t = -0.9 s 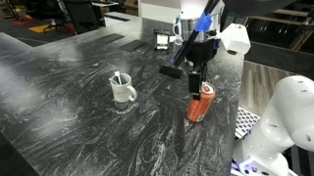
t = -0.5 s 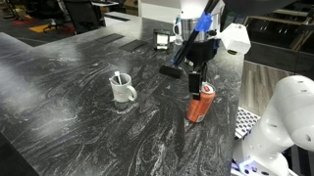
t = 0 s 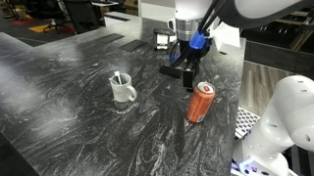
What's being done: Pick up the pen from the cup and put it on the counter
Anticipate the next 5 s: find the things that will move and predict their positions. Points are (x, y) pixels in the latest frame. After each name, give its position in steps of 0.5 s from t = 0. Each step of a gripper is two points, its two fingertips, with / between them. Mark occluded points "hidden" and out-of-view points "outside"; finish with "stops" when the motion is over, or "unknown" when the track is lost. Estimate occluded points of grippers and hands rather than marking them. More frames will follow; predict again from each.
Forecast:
gray pen with black cap: (119, 88) (119, 88) (119, 88) (119, 88) (119, 88) (119, 88) (119, 88) (119, 87) (120, 86) (115, 77) (118, 61)
gripper: (195, 73)/(191, 90) (161, 73)/(155, 90) (142, 68)/(130, 79) (140, 69)/(128, 80) (125, 73)/(117, 89) (116, 71)/(113, 88) (112, 70)/(109, 86) (110, 79)/(108, 86) (109, 81)/(108, 83) (102, 72)/(102, 73) (96, 48)/(95, 49)

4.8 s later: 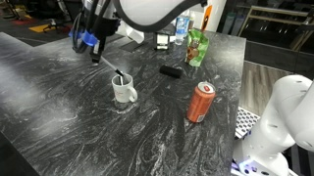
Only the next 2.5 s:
gray pen with black cap: (111, 66) (127, 54) (142, 56) (151, 70) (151, 80) (148, 86)
gripper: (96, 59)/(96, 61) (108, 36)/(107, 38) (132, 46)/(131, 47) (145, 60)/(145, 61) (148, 62)/(143, 68) (140, 60)/(130, 69)

